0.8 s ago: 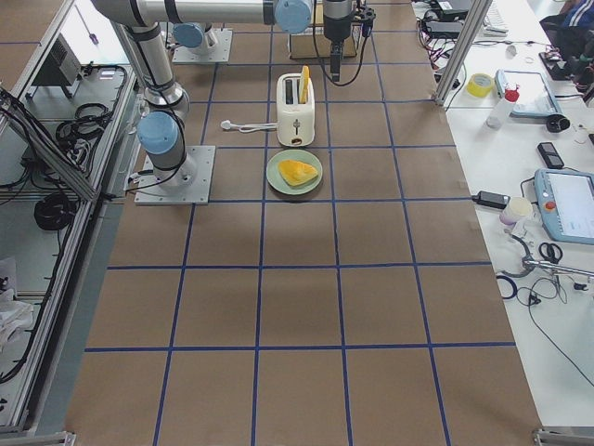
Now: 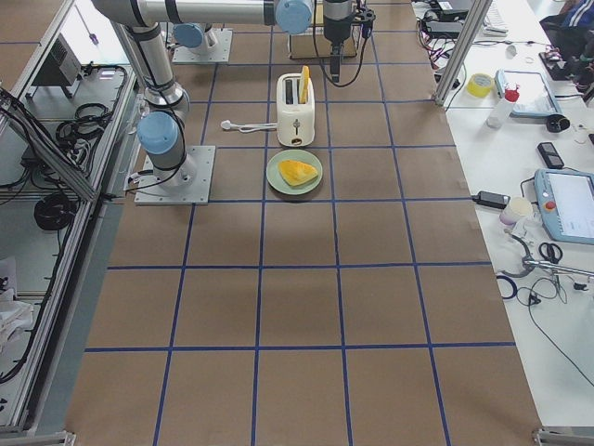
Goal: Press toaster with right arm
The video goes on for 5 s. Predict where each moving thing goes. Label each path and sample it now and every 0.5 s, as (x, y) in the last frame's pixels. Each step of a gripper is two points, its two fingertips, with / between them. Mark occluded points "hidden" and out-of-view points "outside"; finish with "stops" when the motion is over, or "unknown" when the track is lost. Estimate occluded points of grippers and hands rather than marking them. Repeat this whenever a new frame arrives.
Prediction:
black robot gripper: (335, 81)/(335, 79) (325, 90)/(325, 88) (315, 99)/(315, 97) (307, 108)/(307, 106) (300, 115)/(300, 113) (297, 121)/(297, 119) (297, 124)/(297, 122) (297, 128)/(297, 126) (296, 132)/(296, 131) (298, 126)/(298, 124) (301, 118)/(301, 116)

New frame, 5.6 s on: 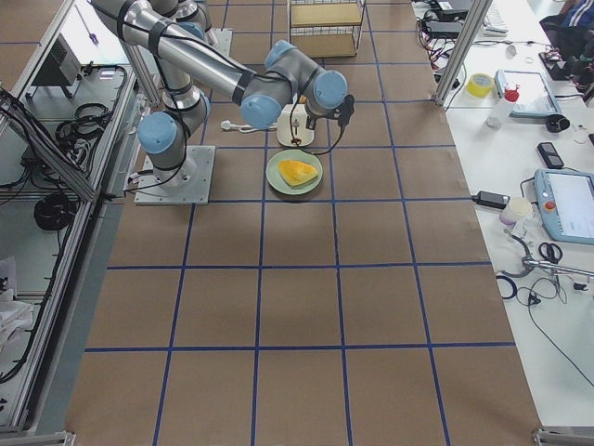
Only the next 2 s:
black robot gripper: (303, 109)/(303, 107) (311, 93)/(311, 91) (319, 77)/(319, 75) (329, 69)/(329, 67) (336, 69)/(336, 67)

